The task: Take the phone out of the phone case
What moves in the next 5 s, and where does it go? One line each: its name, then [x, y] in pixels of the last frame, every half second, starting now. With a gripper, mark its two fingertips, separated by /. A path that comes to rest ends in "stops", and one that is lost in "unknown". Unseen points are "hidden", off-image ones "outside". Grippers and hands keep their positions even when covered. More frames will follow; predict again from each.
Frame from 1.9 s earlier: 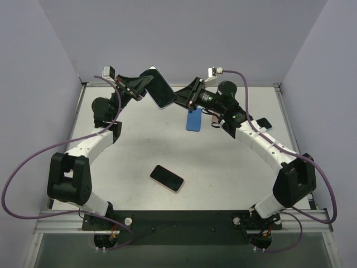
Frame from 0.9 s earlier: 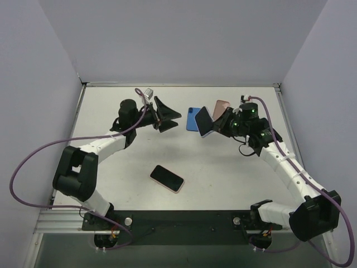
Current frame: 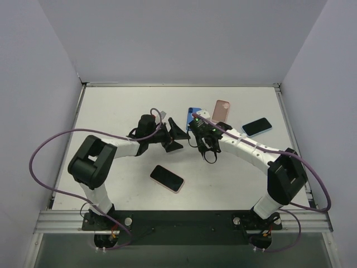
black phone: hidden [196, 146] [195, 145] [194, 145] [195, 145] [197, 146] [196, 143] [181, 134] [166, 124] [161, 117] [172, 114]
lavender phone case: hidden [197, 146] [197, 146] [197, 146] [197, 146] [200, 146] [205, 144] [208, 139] [200, 120] [200, 106] [233, 100]
robot's left gripper: [183, 146]/[190, 137] [186, 147]/[191, 137] [187, 154]/[194, 147] [189, 150]/[195, 148] [194, 149]/[194, 149] [196, 151]/[197, 150] [195, 148]/[196, 148] [176, 136]/[177, 136] [165, 126]/[166, 126] [151, 119]/[152, 119] [170, 119]/[170, 119]
robot's right gripper: [204, 147]/[204, 147] [195, 149]/[196, 149] [195, 151]/[195, 151] [194, 151]/[195, 151] [195, 152]/[196, 152] [199, 153]/[200, 153] [200, 151]/[200, 151] [214, 148]/[215, 147] [210, 126]/[211, 126] [188, 115]/[188, 116] [236, 105]/[236, 105]

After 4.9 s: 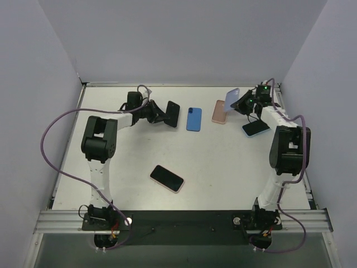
lavender phone case: [231, 100] [241, 103] stops
teal phone: [167, 179] [167, 179] [167, 179] [167, 179] [167, 179] [167, 179] [169, 174] [172, 170] [172, 168] [170, 163] [168, 141]
pink phone case: [167, 179] [167, 179] [167, 179] [167, 179] [167, 179] [167, 179] [169, 175] [172, 171] [172, 169] [170, 164] [168, 141]
robot's left gripper: [169, 118]/[169, 117] [165, 124]/[174, 116] [144, 119]/[158, 112] [121, 141]/[136, 133] [117, 143]/[132, 134] [117, 143]/[132, 134] [123, 150]/[137, 140] [150, 167]/[160, 157] [159, 172]/[167, 163] [170, 165]/[171, 163] [166, 136]/[167, 135]
robot's right gripper: [230, 105]/[231, 106] [240, 99]/[246, 108] [248, 103]/[260, 115] [180, 162]/[194, 159] [162, 184]/[175, 176] [164, 189]/[178, 176] [165, 184]/[176, 177] [169, 176]/[180, 173] [166, 174]/[178, 172] [166, 172]/[178, 170] [180, 142]/[194, 143]

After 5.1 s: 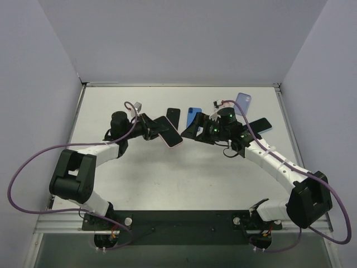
teal phone: [168, 132] [166, 123] [164, 118] [160, 99] [154, 74] [156, 70] [158, 72] [167, 106] [157, 103] [159, 106] [160, 107]
pink phone case: [168, 132] [166, 123] [164, 118] [160, 99] [154, 74] [156, 70] [158, 72] [167, 106] [157, 103] [159, 106] [160, 107]
robot's left gripper: [168, 130]/[168, 128] [167, 121]/[167, 119] [164, 116]/[164, 114] [158, 95]/[157, 94] [153, 70]/[152, 69] [155, 65]/[154, 64] [157, 67]/[156, 66] [167, 103]/[166, 101] [156, 99]/[154, 97] [159, 103]/[157, 101] [159, 103]/[158, 102]
robot's right gripper: [181, 135]/[193, 138] [177, 130]/[177, 131] [175, 122]/[175, 123] [172, 98]/[172, 99] [171, 69]/[170, 71] [174, 64]/[172, 65] [177, 67]/[174, 68] [186, 104]/[185, 106] [189, 118]/[188, 119] [191, 95]/[187, 102] [180, 104]/[178, 107]

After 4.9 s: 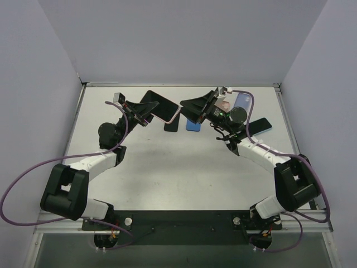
teal phone: [160, 107] [160, 107] [160, 107] [160, 107] [160, 107] [159, 106] [156, 101] [154, 91] [154, 85] [157, 89] [157, 88]
pink phone case: [160, 107] [160, 107] [160, 107] [160, 107] [160, 107] [159, 106] [156, 101] [154, 91] [154, 85] [157, 89] [157, 88]
robot's left gripper: [159, 103]/[158, 102] [159, 103]/[158, 102] [159, 103]/[158, 102] [159, 103]/[158, 102] [160, 103]/[158, 102] [160, 103]/[158, 102] [156, 100]/[155, 98] [153, 84]/[151, 83] [154, 82]/[153, 80] [159, 86]/[158, 84] [159, 85]/[158, 83]
robot's right gripper: [181, 103]/[179, 107] [179, 104]/[177, 109] [182, 103]/[180, 107] [181, 104]/[179, 108] [180, 105]/[178, 108] [178, 107]/[178, 107] [174, 102]/[174, 103] [173, 88]/[172, 89] [173, 88]/[173, 89] [174, 97]/[174, 98] [167, 94]/[167, 95]

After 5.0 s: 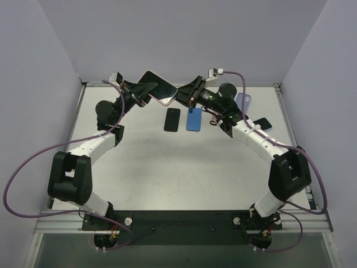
teal phone: [157, 88] [158, 89] [177, 116] hidden hidden hidden hidden [184, 150] [183, 150] [178, 148] [161, 127]
pink phone case: [157, 88] [158, 89] [177, 116] [192, 133] [196, 146] [190, 150] [189, 151] [189, 151] [191, 150] [199, 144] [208, 133]
robot's left gripper: [159, 85]/[158, 83] [160, 86]/[159, 84] [177, 121]/[173, 112] [165, 132]/[166, 124] [168, 141]/[171, 132] [174, 151]/[179, 141] [176, 161]/[182, 153] [181, 159]/[186, 154] [188, 156]/[188, 155] [178, 154]/[179, 154] [159, 133]/[160, 132]
robot's right gripper: [167, 94]/[167, 95] [168, 95]/[168, 95] [188, 120]/[189, 120] [214, 136]/[215, 136] [197, 148]/[198, 148] [187, 155]/[188, 154] [186, 156]/[187, 156] [186, 156]/[187, 156] [187, 157]/[188, 157] [203, 148]/[204, 147] [213, 136]/[214, 136]

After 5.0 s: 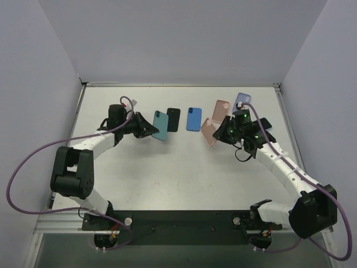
teal phone: [160, 126] [152, 122] [152, 126] stops
pink phone case: [209, 132] [240, 109] [259, 94] [260, 101] [258, 104] stops
robot's left gripper: [158, 131]/[159, 131] [150, 126]/[151, 125] [144, 133]/[153, 123] [136, 123]/[148, 115] [135, 119]/[147, 111] [137, 124]/[149, 116] [138, 125]/[150, 117] stops
robot's right gripper: [214, 135]/[215, 135] [243, 112]/[243, 113] [260, 96]/[260, 97] [261, 106]/[261, 107] [256, 106]/[262, 119] [257, 123]/[266, 136] [247, 121]/[259, 133] [252, 123]/[263, 135] [253, 127]/[264, 140] [251, 117]/[260, 131] [251, 124]/[258, 135]

